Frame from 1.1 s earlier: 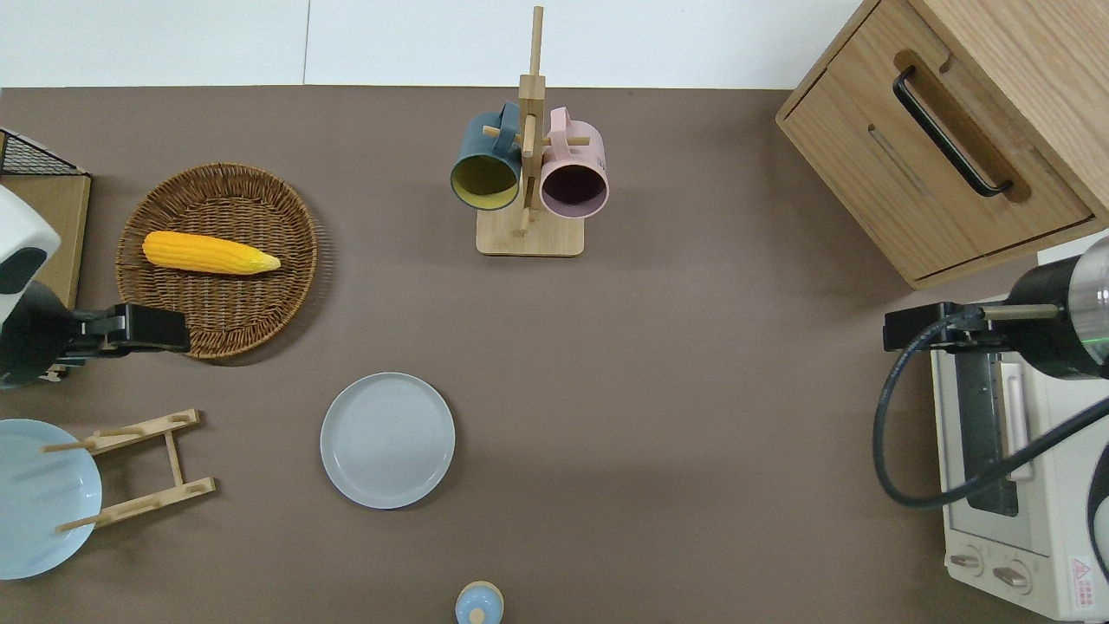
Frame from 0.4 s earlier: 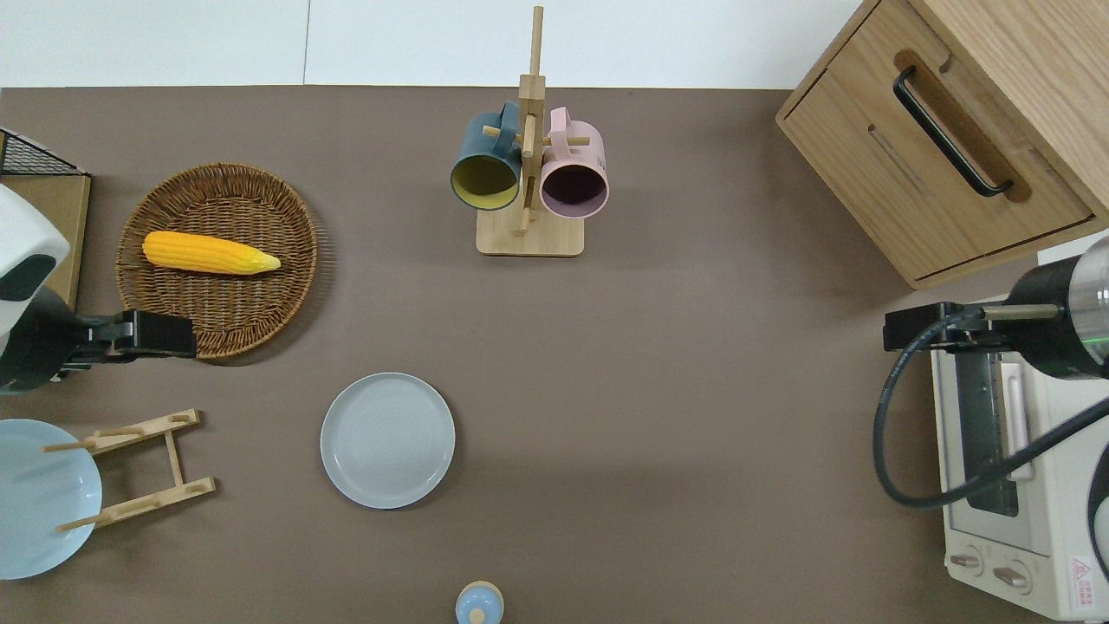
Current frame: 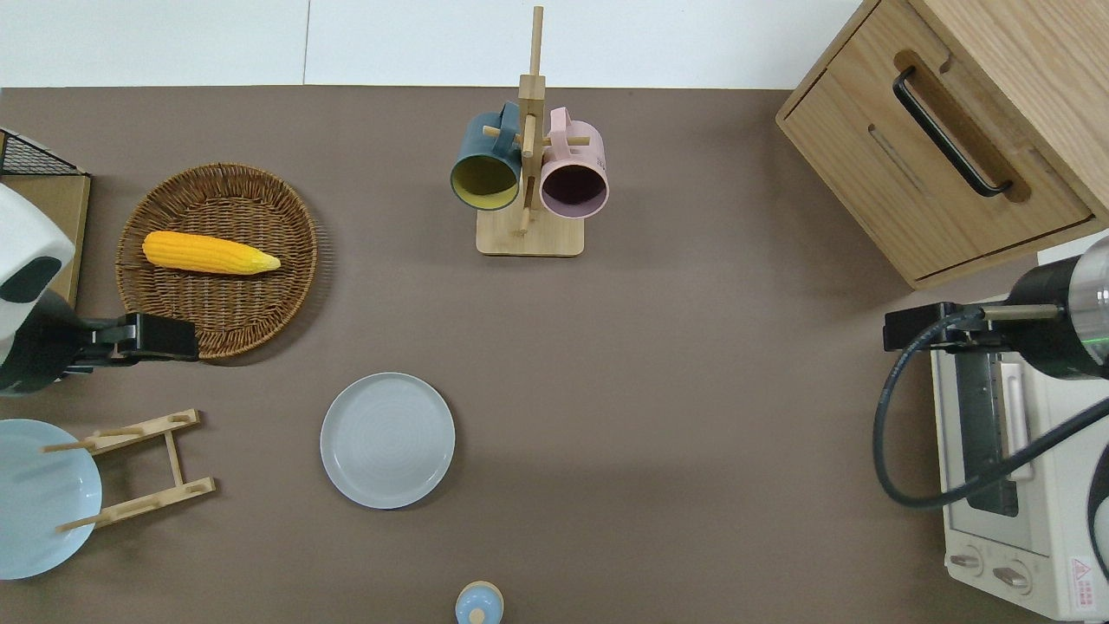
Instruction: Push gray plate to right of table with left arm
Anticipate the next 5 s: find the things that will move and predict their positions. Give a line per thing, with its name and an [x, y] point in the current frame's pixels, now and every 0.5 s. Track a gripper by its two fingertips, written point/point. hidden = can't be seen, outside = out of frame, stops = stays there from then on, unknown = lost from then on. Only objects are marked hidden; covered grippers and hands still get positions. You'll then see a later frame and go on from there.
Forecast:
gray plate: [388, 440] [388, 440] [388, 440] [388, 440] [388, 440] [388, 440] [388, 440] [398, 438] [428, 438] [481, 446] [553, 453]
robot's left gripper: [192, 351]/[94, 363] [222, 376]/[134, 387] [293, 412]/[222, 419] [330, 443]/[271, 452] [342, 448]/[294, 454] [329, 448]/[319, 450] [326, 448]/[324, 448] [329, 448]/[327, 448] [367, 448]/[365, 448] [420, 454]/[418, 455] [487, 460]/[485, 461]

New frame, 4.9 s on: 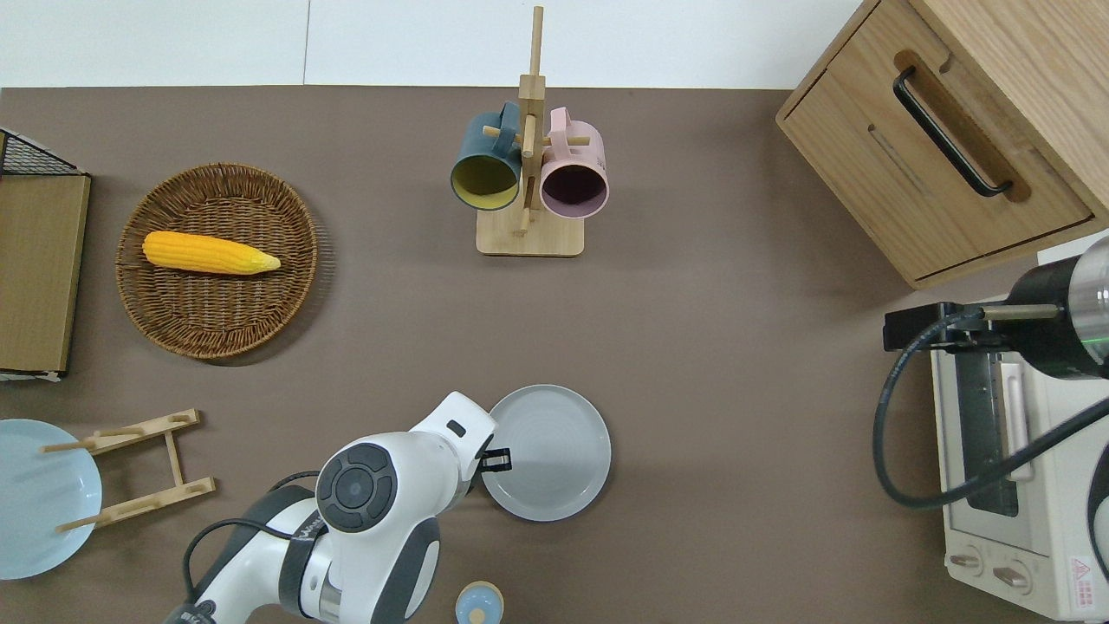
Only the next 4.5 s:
gray plate: [544, 454] [606, 449] [632, 445] [650, 445] stops
robot's left gripper: [482, 460]/[480, 460] [547, 460]/[545, 460] [571, 458]/[569, 458] [590, 456]/[588, 456] [595, 454]/[591, 455] [619, 446]/[572, 457] [564, 415]/[503, 433] [435, 397]/[364, 413] [290, 373]/[206, 386] [197, 366]/[96, 374]

